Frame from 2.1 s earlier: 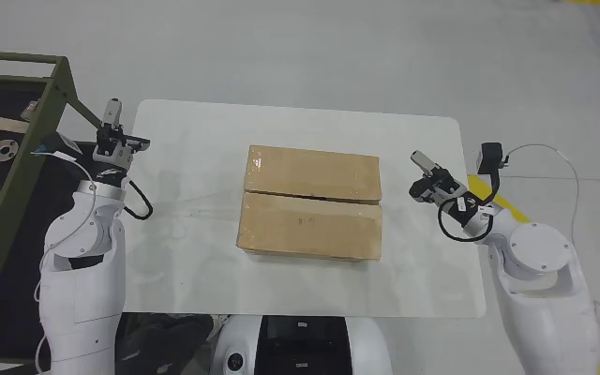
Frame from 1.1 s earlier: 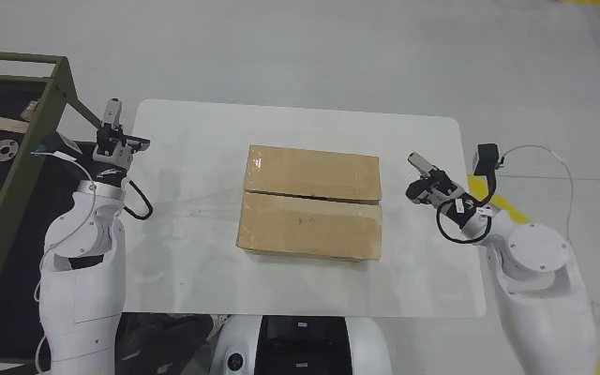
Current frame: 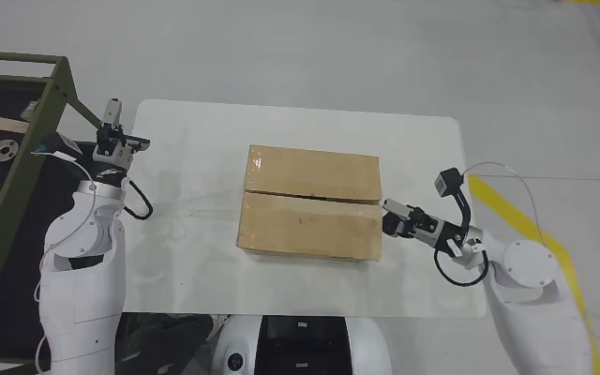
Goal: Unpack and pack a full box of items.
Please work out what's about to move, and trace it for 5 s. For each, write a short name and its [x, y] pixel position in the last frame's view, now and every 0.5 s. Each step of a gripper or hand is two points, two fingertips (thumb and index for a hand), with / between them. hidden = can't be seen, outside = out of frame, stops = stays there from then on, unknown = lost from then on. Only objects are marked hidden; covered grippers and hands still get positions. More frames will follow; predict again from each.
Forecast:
robot's right gripper: [386, 202]/[383, 219] [381, 204]/[377, 219] [391, 218]/[376, 229] [394, 268]/[372, 268] [371, 304]/[363, 302] [359, 288]/[364, 295] [358, 271]/[365, 284] [371, 273]/[367, 282] [428, 202]/[407, 220] [463, 170]/[431, 192] [463, 170]/[431, 192]

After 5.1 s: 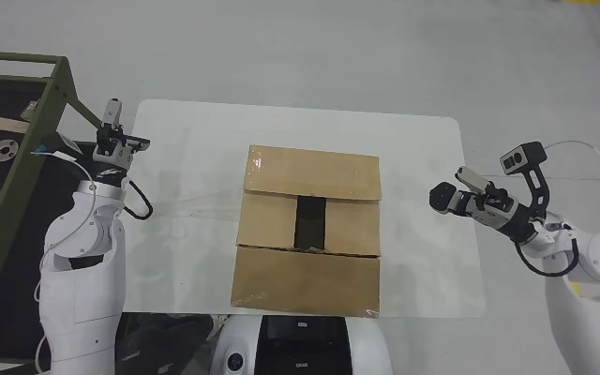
robot's left gripper: [139, 131]/[114, 100] [176, 138]/[137, 105] [231, 180]/[202, 169] [237, 189]/[210, 179] [239, 193]/[221, 180] [268, 220]/[253, 210] [255, 213]/[239, 191] [257, 186]/[240, 160] [262, 165]/[240, 136] [272, 138]/[248, 101] [270, 114]/[253, 72]

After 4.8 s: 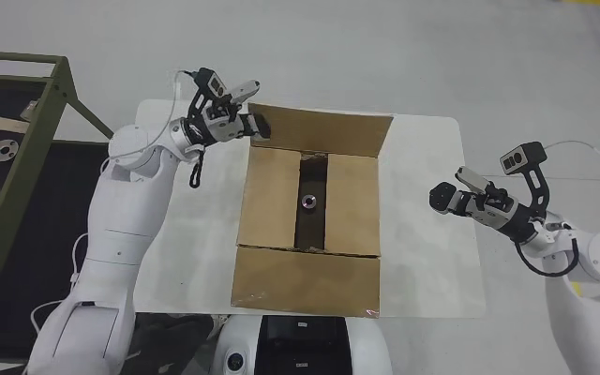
robot's left gripper: [274, 124]/[254, 83] [271, 113]/[262, 69] [271, 116]/[277, 71] [270, 129]/[286, 89] [266, 122]/[280, 82] [255, 114]/[256, 74] [222, 133]/[217, 101] [188, 141]/[177, 107] [173, 134]/[162, 100] stops
robot's right gripper: [463, 170]/[431, 192] [463, 170]/[431, 192] [463, 170]/[431, 192] [463, 170]/[431, 192] [463, 170]/[431, 192] [463, 170]/[431, 192] [463, 170]/[431, 192] [463, 170]/[431, 192] [463, 170]/[431, 192] [463, 170]/[431, 192] [441, 179]/[415, 200]

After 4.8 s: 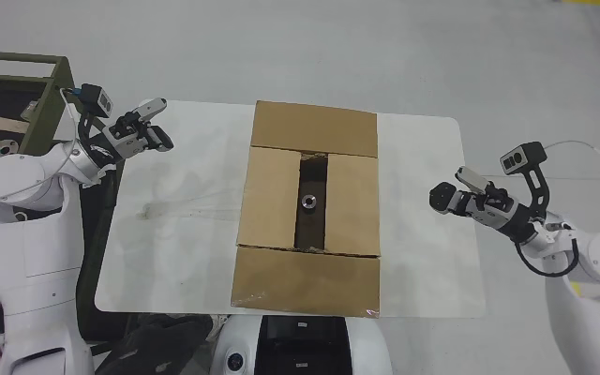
robot's left gripper: [173, 133]/[162, 100] [173, 133]/[162, 100] [173, 133]/[162, 100] [173, 134]/[162, 100] [173, 134]/[162, 100] [173, 134]/[162, 100] [173, 134]/[162, 100] [173, 134]/[162, 100] [173, 134]/[162, 100] [173, 118]/[153, 84] [202, 136]/[195, 103]
robot's right gripper: [463, 170]/[431, 192] [403, 192]/[389, 210] [332, 211]/[344, 228] [315, 202]/[325, 227] [303, 211]/[317, 231] [282, 212]/[302, 231] [270, 209]/[285, 229] [272, 207]/[274, 225] [228, 218]/[239, 229] [189, 237]/[213, 241] [175, 241]/[203, 246]

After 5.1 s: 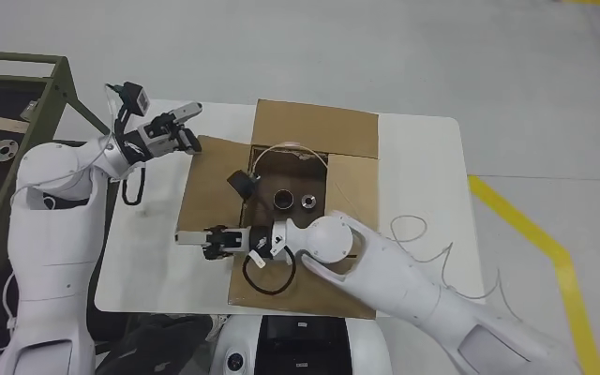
robot's left gripper: [203, 138]/[198, 105] [206, 153]/[210, 122] [222, 180]/[235, 153] [233, 192]/[250, 169] [241, 199]/[259, 177] [219, 173]/[229, 144] [218, 156]/[227, 127] [243, 153]/[260, 124] [250, 150]/[269, 119] [252, 151]/[271, 120] [293, 157]/[321, 125]
robot's right gripper: [177, 237]/[205, 243] [241, 198]/[253, 212] [297, 188]/[297, 203] [316, 188]/[311, 204] [326, 189]/[318, 205] [323, 191]/[318, 208] [318, 211]/[318, 226] [341, 225]/[334, 236] [345, 235]/[333, 246] [344, 235]/[332, 245] [326, 264]/[317, 269]

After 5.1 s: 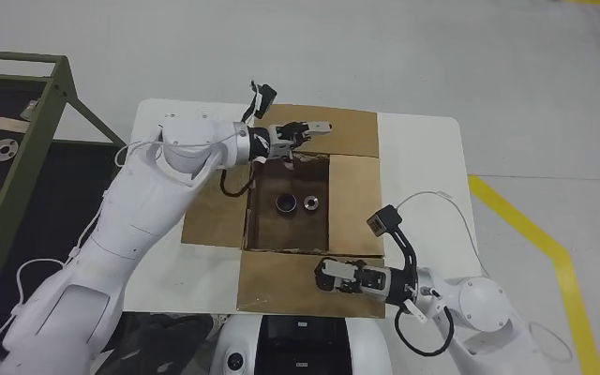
robot's left gripper: [300, 157]/[330, 126] [320, 173]/[357, 148] [325, 187]/[362, 167] [340, 181]/[374, 159] [354, 175]/[386, 152] [341, 164]/[367, 137] [309, 158]/[323, 131] [260, 142]/[259, 115] [219, 127]/[201, 92] [201, 121]/[184, 84] [201, 121]/[184, 84]
robot's right gripper: [326, 267]/[316, 271] [331, 265]/[320, 271] [327, 255]/[321, 267] [322, 258]/[322, 272] [329, 244]/[331, 260] [359, 245]/[354, 246] [393, 220]/[385, 227] [420, 195]/[407, 211] [422, 182]/[417, 206] [419, 180]/[418, 206] [399, 185]/[404, 216]

